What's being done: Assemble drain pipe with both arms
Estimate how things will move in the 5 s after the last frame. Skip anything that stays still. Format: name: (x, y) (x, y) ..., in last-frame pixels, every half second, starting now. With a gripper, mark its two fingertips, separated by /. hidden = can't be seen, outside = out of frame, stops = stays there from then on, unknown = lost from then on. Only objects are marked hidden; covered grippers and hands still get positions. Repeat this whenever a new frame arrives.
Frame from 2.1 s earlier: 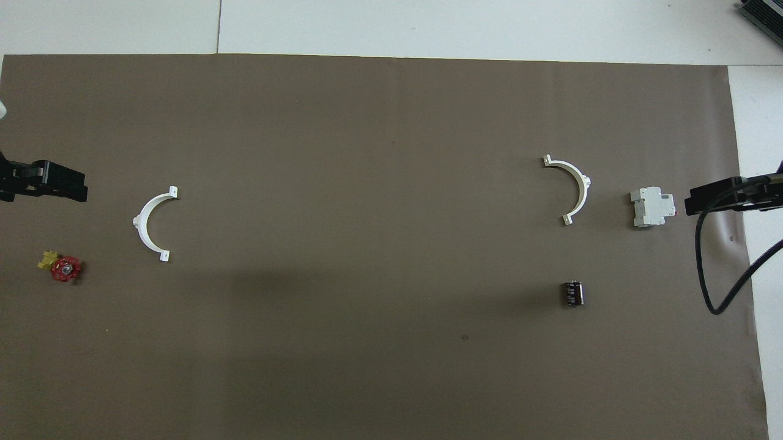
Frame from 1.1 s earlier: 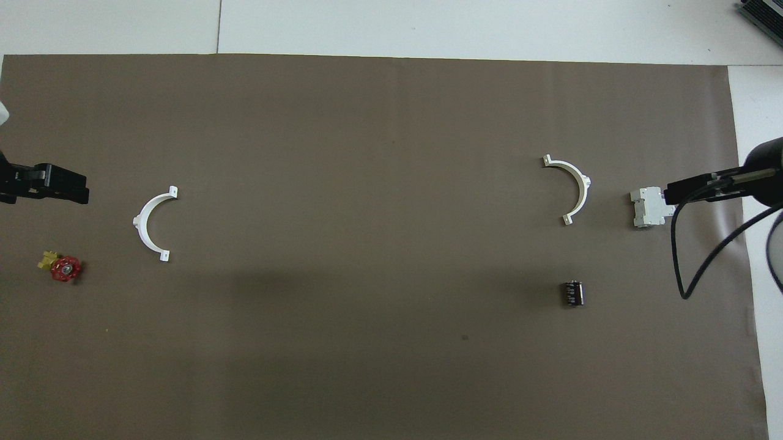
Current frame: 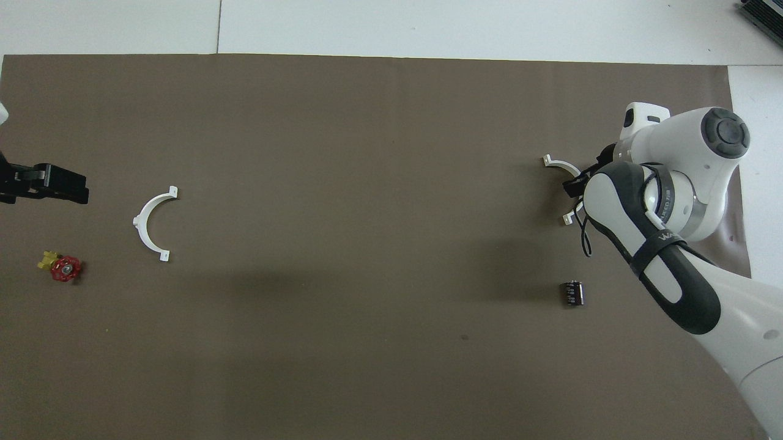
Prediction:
white half-ring pipe clamp: (568, 189) (568, 189) (563, 185) (522, 179) (449, 205) (408, 221) (396, 227) (393, 230) stops
robot's right gripper: (596, 164)/(566, 188) (592, 173)/(570, 190) (578, 175)/(571, 180) (544, 174)/(535, 175) (467, 201)/(458, 203) (422, 219)/(413, 220) (413, 225)/(404, 226) (407, 229)/(398, 229) (406, 229)/(397, 230) (406, 229)/(397, 230) (413, 227)/(384, 231)

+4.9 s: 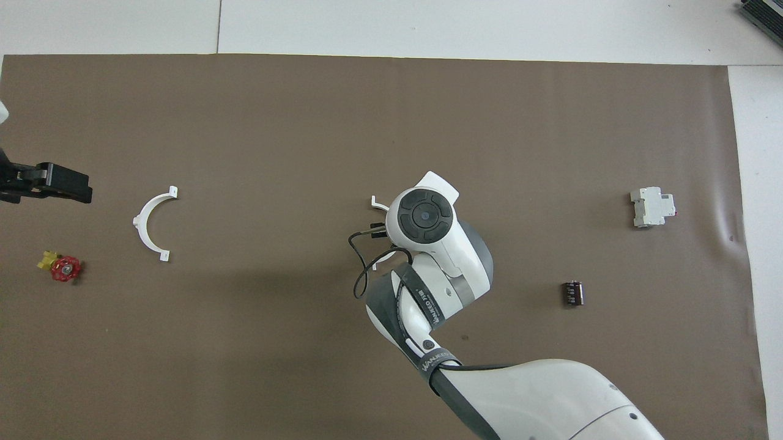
white half-ring pipe clamp: (155, 224) (155, 224) (155, 224) (155, 224) (155, 224) (155, 224) (155, 224) (155, 224) (173, 222) (222, 216) (295, 220)
robot's left gripper: (82, 194)/(14, 194) (80, 194)/(13, 195) (99, 207)/(39, 215) (142, 217)/(95, 233) (152, 231)/(109, 250) (166, 233)/(127, 253) (166, 233)/(126, 254) (159, 238)/(140, 248) (171, 239)/(168, 241) (225, 233)/(222, 235) (295, 241)/(293, 243)
robot's right gripper: (410, 229)/(389, 231) (447, 210)/(399, 212) (596, 193)/(539, 191) (710, 221)/(648, 216) (747, 220)/(683, 212) (765, 215)/(697, 214) (769, 218)/(701, 217) (766, 224)/(698, 223) stops

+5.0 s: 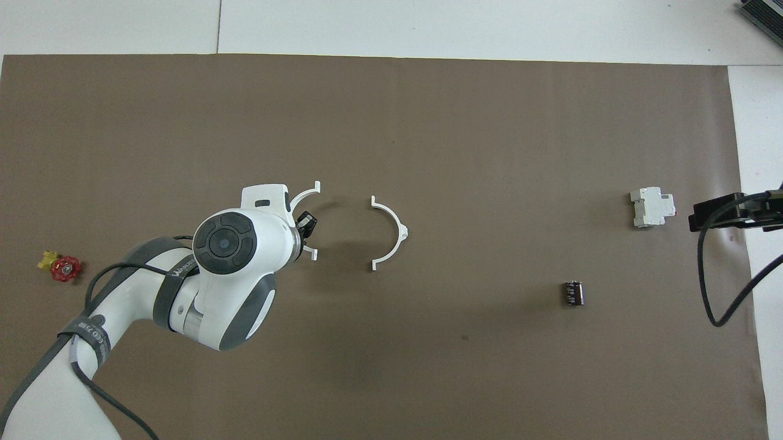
white half-ring pipe clamp: (300, 220) (317, 218) (344, 231) (344, 232) (345, 233) (345, 233) (348, 235) stops
robot's left gripper: (296, 240)/(294, 243) (328, 236)/(326, 238) (346, 250)/(344, 253) (348, 252)/(346, 255) (349, 253)/(347, 256) stops

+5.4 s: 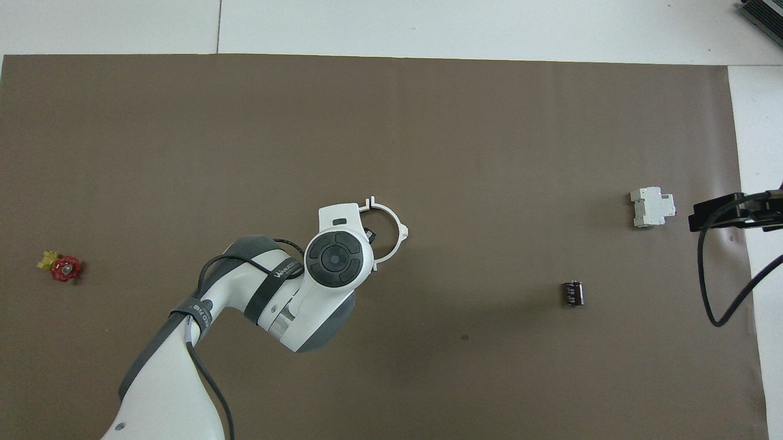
robot's left gripper: (353, 255)/(351, 258) (351, 256)/(349, 258) (350, 256)/(348, 259) (349, 256)/(347, 259) (350, 250)/(348, 253) (352, 248)/(351, 250) (353, 248)/(351, 251) (353, 248)/(351, 251) (353, 248)/(351, 251) (360, 238)/(343, 262) (364, 234)/(339, 267)

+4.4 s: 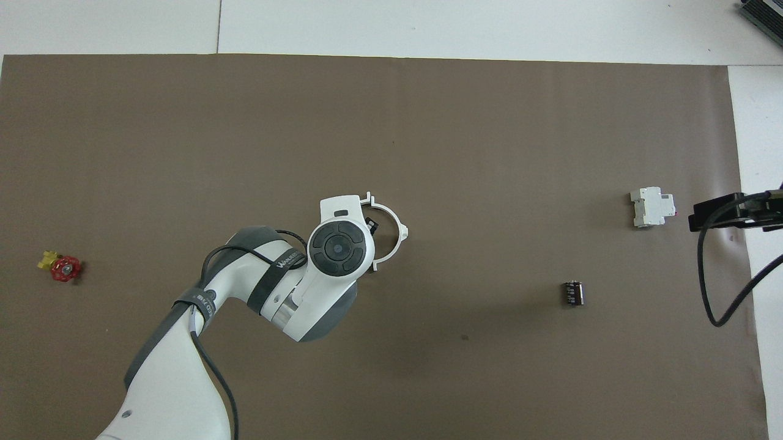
robot's left gripper: (358, 242)/(346, 257) (364, 234)/(339, 267) (362, 236)/(337, 269) (352, 217)/(325, 253) (284, 210)/(245, 246) (163, 218)/(102, 243) (92, 238)/(25, 247) (71, 244)/(4, 246) (84, 229)/(20, 235) (83, 220)/(18, 227) (82, 216)/(16, 223)

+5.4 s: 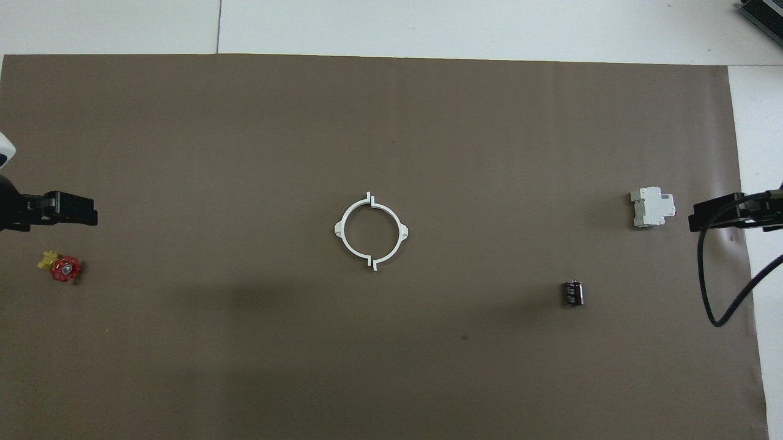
robot's left gripper: (92, 215)/(28, 221) (108, 208)/(45, 212) (104, 192)/(40, 196) (85, 183)/(18, 188) stops

